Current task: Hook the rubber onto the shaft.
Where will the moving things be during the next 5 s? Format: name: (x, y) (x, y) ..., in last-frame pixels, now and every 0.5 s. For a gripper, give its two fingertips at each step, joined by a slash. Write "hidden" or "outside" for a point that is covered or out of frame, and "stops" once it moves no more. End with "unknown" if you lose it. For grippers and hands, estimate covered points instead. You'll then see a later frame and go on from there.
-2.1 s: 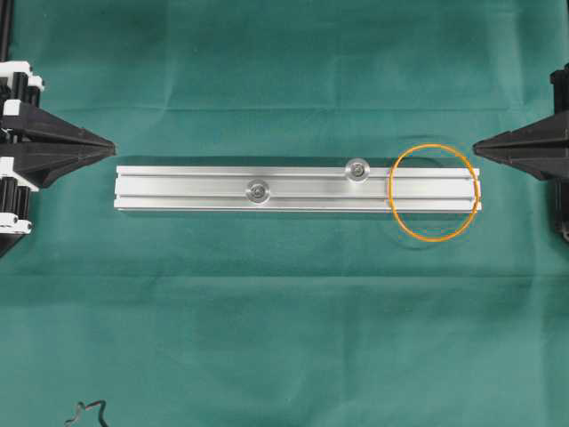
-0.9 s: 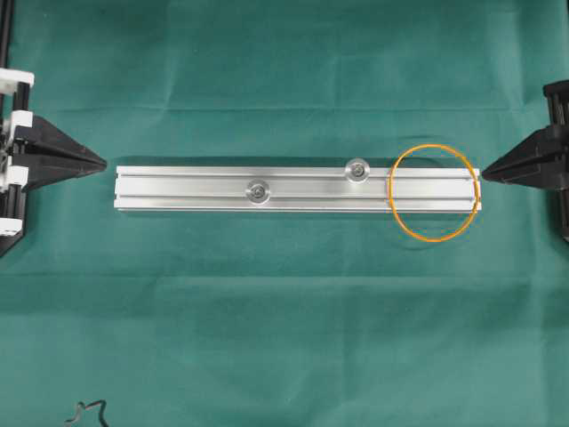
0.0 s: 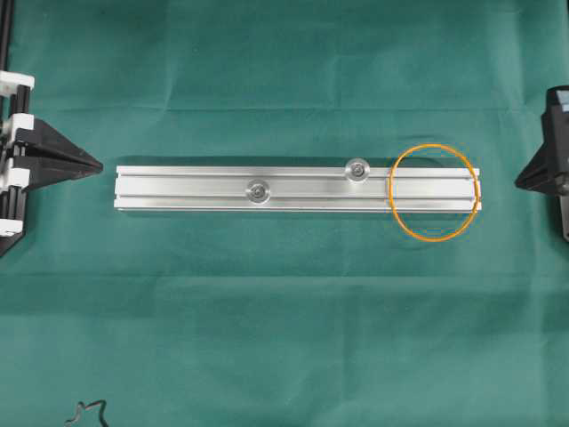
robot's right gripper: (521, 188)/(521, 186) (540, 189)/(540, 187) (539, 190)/(539, 182) (539, 214)/(540, 152) (536, 213)/(536, 151) (498, 213)/(499, 151) (463, 214)/(465, 152) (460, 214)/(461, 152) (453, 221)/(454, 160) (440, 247)/(438, 189) (433, 267)/(429, 212)

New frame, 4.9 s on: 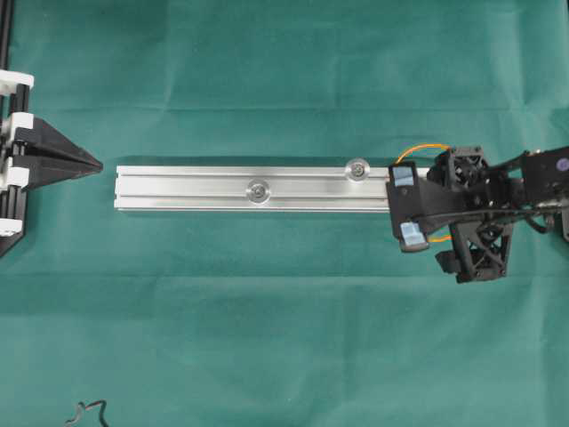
orange rubber band: (434, 192) (434, 192) (434, 192) (434, 192) (431, 192) (426, 191) (427, 191) (427, 190) (423, 184) (422, 172) (411, 168)
robot's right gripper: (433, 264)/(430, 209) (430, 272)/(427, 219) (431, 272)/(428, 219) (431, 272)/(429, 219) (426, 251)/(426, 239) (426, 247)/(426, 244) (426, 247)/(426, 244) (430, 239)/(430, 236) (428, 225)/(429, 221) (435, 211)/(436, 207) (431, 207)/(432, 203)

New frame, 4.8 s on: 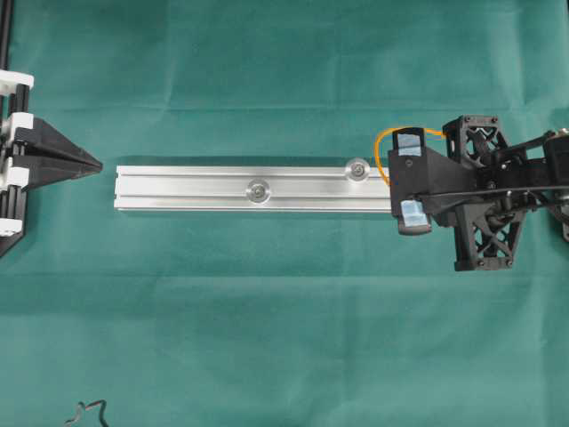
orange rubber band: (421, 168) (396, 169) (370, 169) (363, 169) (363, 170) (362, 172) (359, 176) (357, 178) (357, 180) (358, 186) (361, 195)
robot's right gripper: (435, 210)/(436, 205) (412, 208)/(412, 203) (376, 211)/(376, 206) (372, 211)/(372, 207) (372, 211)/(372, 206) (372, 213)/(373, 209) (365, 217)/(365, 213) (364, 217)/(365, 213) (365, 218)/(365, 214) (365, 225)/(365, 221) (366, 237)/(366, 233)

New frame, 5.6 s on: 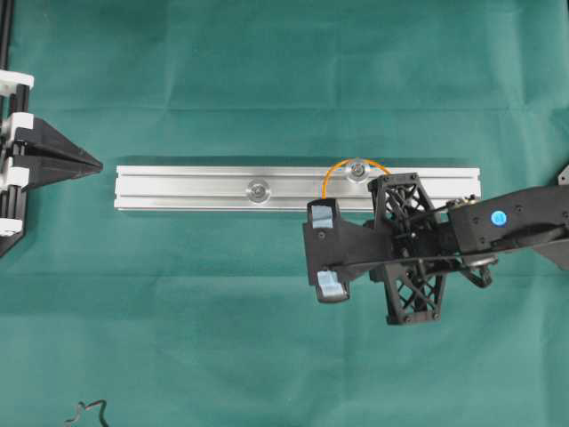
orange rubber band: (365, 206) (367, 211) (365, 211) (363, 212) (360, 213) (344, 203) (329, 195) (319, 189) (313, 185) (310, 183) (307, 182)
robot's right gripper: (368, 260)/(368, 256) (370, 268)/(370, 264) (369, 268)/(370, 264) (357, 276)/(359, 273) (351, 276)/(354, 273) (311, 258)/(314, 255) (293, 239)/(296, 236) (272, 220)/(275, 218) (256, 217)/(259, 215) (250, 212)/(253, 210) (243, 206)/(246, 203)

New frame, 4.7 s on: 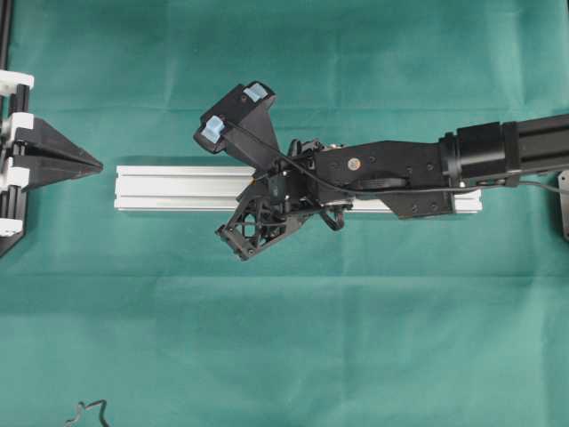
robot's right gripper: (247, 212)/(250, 210) (242, 201)/(245, 199) (239, 202)/(242, 199) (237, 203)/(240, 200) (235, 205)/(238, 202) (233, 206)/(236, 204) (233, 206)/(236, 204) (236, 213)/(239, 210) (251, 224)/(254, 221) (275, 223)/(278, 220) (289, 221)/(292, 219)

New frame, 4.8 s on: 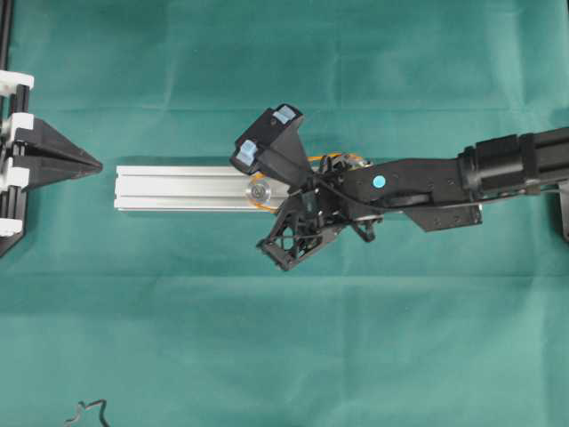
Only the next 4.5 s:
robot's right gripper: (287, 222)/(290, 219) (289, 222)/(291, 219) (272, 236)/(307, 205) (271, 237)/(308, 205) (269, 231)/(307, 197) (290, 217)/(329, 181) (300, 214)/(338, 174) (312, 220)/(333, 167) (321, 216)/(336, 158) unknown

